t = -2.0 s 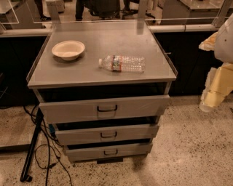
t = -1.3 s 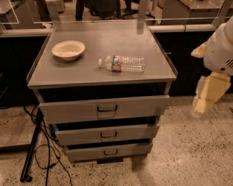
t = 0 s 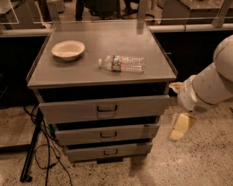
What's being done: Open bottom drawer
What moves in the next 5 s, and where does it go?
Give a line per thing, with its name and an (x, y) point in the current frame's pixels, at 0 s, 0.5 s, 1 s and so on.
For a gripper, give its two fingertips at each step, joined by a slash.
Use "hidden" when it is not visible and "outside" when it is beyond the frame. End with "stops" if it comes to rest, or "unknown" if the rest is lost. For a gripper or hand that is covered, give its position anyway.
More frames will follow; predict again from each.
robot gripper with yellow fingers: (170, 85)/(173, 139) (157, 100)/(158, 145) (152, 103)/(151, 143) (149, 113)/(149, 152) (147, 121)/(147, 160) (145, 128)/(146, 167) (143, 136)/(144, 174) (143, 142)/(142, 183) (143, 143)/(140, 184) (143, 141)/(139, 181) (142, 140)/(138, 176)

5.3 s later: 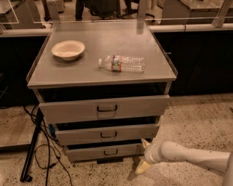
robot gripper with yellow fingers: (142, 139)/(137, 173) (138, 144)/(134, 177) (133, 148)/(130, 181) (130, 149)/(128, 181) (121, 149)/(121, 177) (119, 149)/(120, 178) (124, 158)/(126, 185) (124, 156)/(125, 184) (125, 147)/(125, 177) (125, 143)/(124, 173) (125, 141)/(124, 170)

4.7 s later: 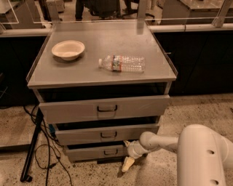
robot gripper with yellow fingers: (125, 141)/(123, 171) (125, 141)/(125, 169) (127, 143)/(127, 173) (130, 146)/(130, 179) (132, 146)/(131, 178) (132, 144)/(130, 175) (132, 141)/(129, 170) (133, 142)/(129, 169) (134, 143)/(129, 174) (134, 143)/(129, 167) (134, 144)/(129, 162)

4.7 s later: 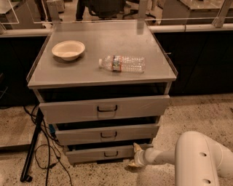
grey bottom drawer with black handle: (109, 153) (109, 153) (109, 154) (109, 156) (109, 158) (109, 158) (109, 158) (109, 158) (109, 160) stops
robot gripper with yellow fingers: (134, 143)/(129, 165) (134, 144)/(129, 160) (133, 147)/(130, 159) (132, 150)/(130, 159) (131, 153)/(130, 160) (131, 152)/(130, 160) (131, 152)/(129, 162) (131, 153)/(129, 164) (132, 156)/(130, 165) (132, 159)/(131, 166) (132, 159)/(131, 166)

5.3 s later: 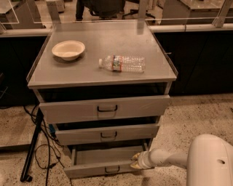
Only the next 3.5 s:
grey bottom drawer with black handle: (109, 161) (109, 161) (109, 162) (109, 164) stops
robot gripper with yellow fingers: (132, 159)/(131, 166) (136, 151)/(132, 172) (138, 153)/(133, 175) (139, 161)/(136, 176) (139, 169)/(138, 177) (139, 168)/(138, 175) (139, 167)/(138, 174) (145, 158)/(140, 183)

